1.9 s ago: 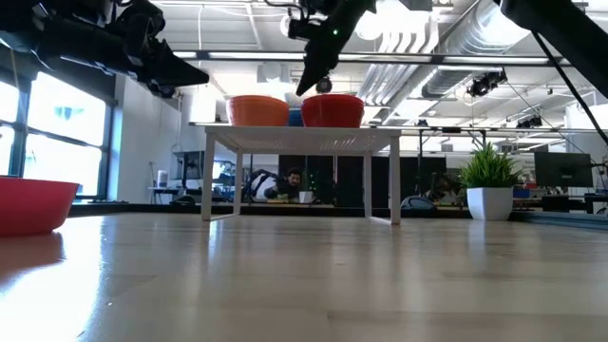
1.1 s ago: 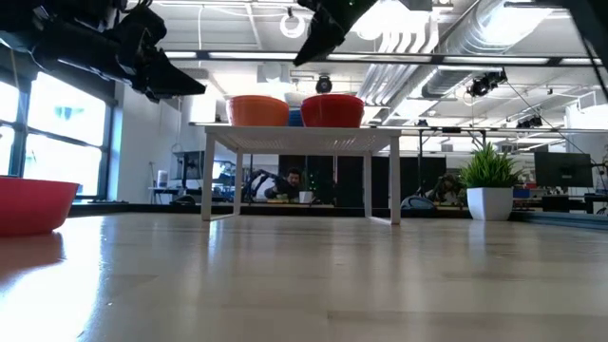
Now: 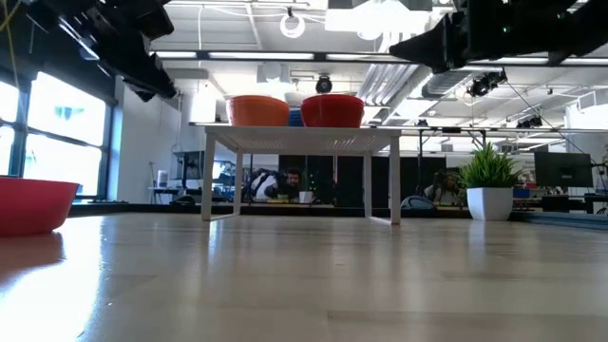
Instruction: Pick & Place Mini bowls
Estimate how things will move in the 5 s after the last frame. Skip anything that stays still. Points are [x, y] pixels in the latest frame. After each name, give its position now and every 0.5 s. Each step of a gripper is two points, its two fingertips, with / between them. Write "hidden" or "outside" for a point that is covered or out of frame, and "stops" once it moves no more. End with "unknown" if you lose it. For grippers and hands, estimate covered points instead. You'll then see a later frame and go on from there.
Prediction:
red bowl: [15, 206] [15, 206] [15, 206] [15, 206] [10, 206] [74, 204] [186, 201] [297, 198] [320, 202] [320, 208] [320, 211]
robot's left gripper: [174, 93]/[172, 91] [108, 140]/[91, 129] [92, 180]/[73, 172] [87, 188]/[68, 180] [68, 200]/[41, 196] [149, 167]/[149, 167] [277, 170]/[277, 170] [290, 195]/[290, 195] [291, 180]/[296, 176] [279, 95]/[279, 95] [236, 85]/[236, 85]
robot's right gripper: [389, 50]/[389, 50] [391, 51]/[391, 51] [391, 55]/[391, 55] [392, 55]/[392, 55] [392, 54]/[392, 54] [392, 53]/[392, 53] [392, 56]/[392, 56] [392, 56]/[392, 56] [393, 56]/[393, 56] [392, 61]/[392, 61] [383, 70]/[382, 73]

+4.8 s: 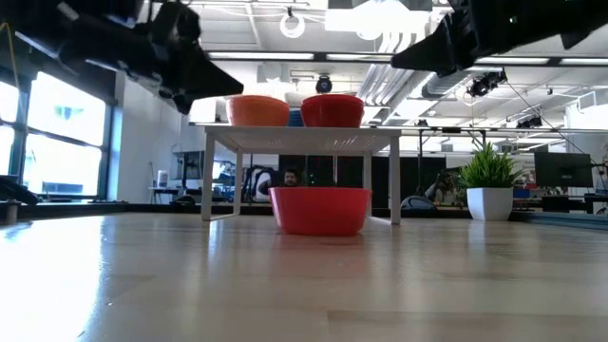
red bowl: [320, 211] [320, 211] [323, 211] [342, 210] [397, 211] [397, 212] [404, 212] [383, 169] [356, 116] [333, 77] [333, 94]
robot's left gripper: [244, 89]/[244, 89] [227, 98]/[227, 98] [221, 109]/[221, 109] stops
robot's right gripper: [391, 62]/[391, 63] [376, 107]/[371, 108] [375, 192]/[357, 185] [373, 207]/[372, 206] [411, 200]/[408, 201] [426, 162]/[435, 165] [428, 201]/[438, 205] [430, 195]/[430, 195] [368, 63]/[368, 63] [343, 85]/[343, 85] [345, 104]/[345, 104]

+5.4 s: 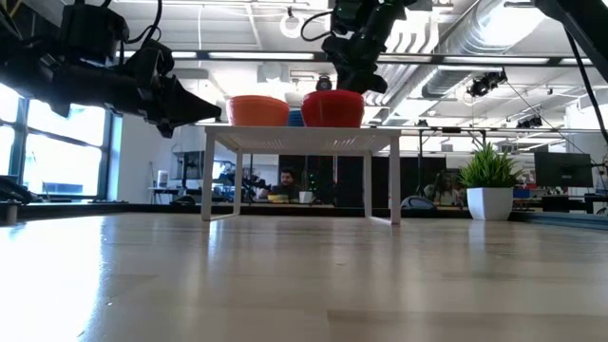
orange bowl: hidden hidden hidden hidden hidden hidden hidden hidden [282, 186] [260, 202] [261, 208]
robot's left gripper: [221, 111]/[221, 111] [220, 113]/[220, 113] [220, 114]/[220, 114] [220, 114]/[220, 114] [220, 115]/[220, 115] [220, 116]/[220, 116] [219, 116]/[219, 116] [219, 118]/[219, 118] [219, 119]/[219, 119] [219, 119]/[219, 119] [217, 125]/[217, 125]
robot's right gripper: [336, 104]/[340, 107] [337, 81]/[338, 81] [344, 65]/[344, 65] [455, 59]/[455, 59] outside outside outside [404, 142]/[404, 143] [305, 185]/[306, 185] [292, 184]/[295, 185] [290, 152]/[291, 153]

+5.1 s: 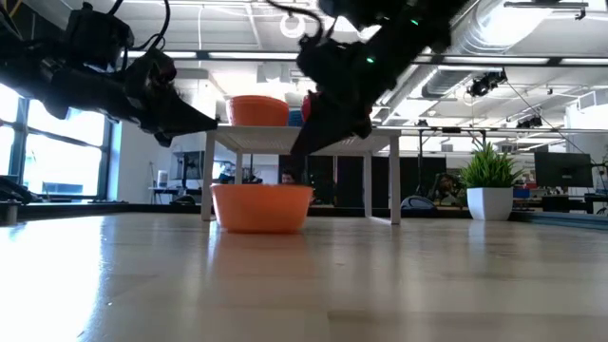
orange bowl: [262, 209] [262, 209] [262, 209] [262, 209] [251, 131] [239, 53] [248, 66] [257, 88] [257, 96] [256, 102] [255, 108]
robot's left gripper: [217, 124]/[217, 124] [228, 98]/[228, 98] [239, 127]/[231, 124] [243, 192]/[230, 198] [227, 203]/[226, 203] [228, 47]/[228, 46] [256, 49]/[256, 49] [263, 86]/[263, 86] [258, 89]/[258, 89] [263, 78]/[263, 75] [278, 63]/[278, 62]
robot's right gripper: [295, 153]/[295, 153] [342, 117]/[342, 117] [379, 124]/[379, 124] [383, 129]/[383, 129] [383, 130]/[383, 130] [383, 130]/[383, 130] [383, 130]/[383, 131] [384, 132]/[384, 132] [384, 132]/[384, 132] [384, 132]/[384, 132] [382, 100]/[382, 100]

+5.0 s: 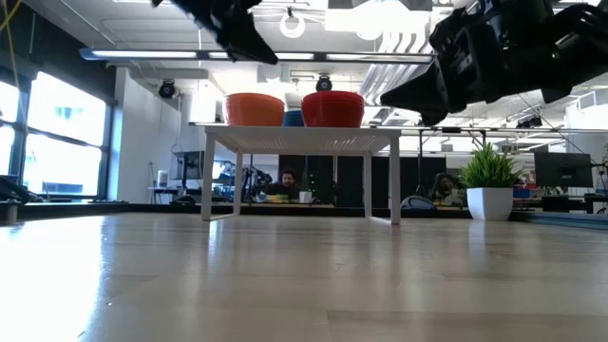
robot's left gripper: [278, 63]/[278, 62] [240, 78]/[240, 78] [199, 78]/[199, 78] [162, 89]/[162, 89] [167, 107]/[167, 107] stops
robot's right gripper: [382, 100]/[382, 100] [407, 94]/[407, 94] [436, 100]/[436, 100] [452, 96]/[452, 96] [457, 110]/[457, 110] stops

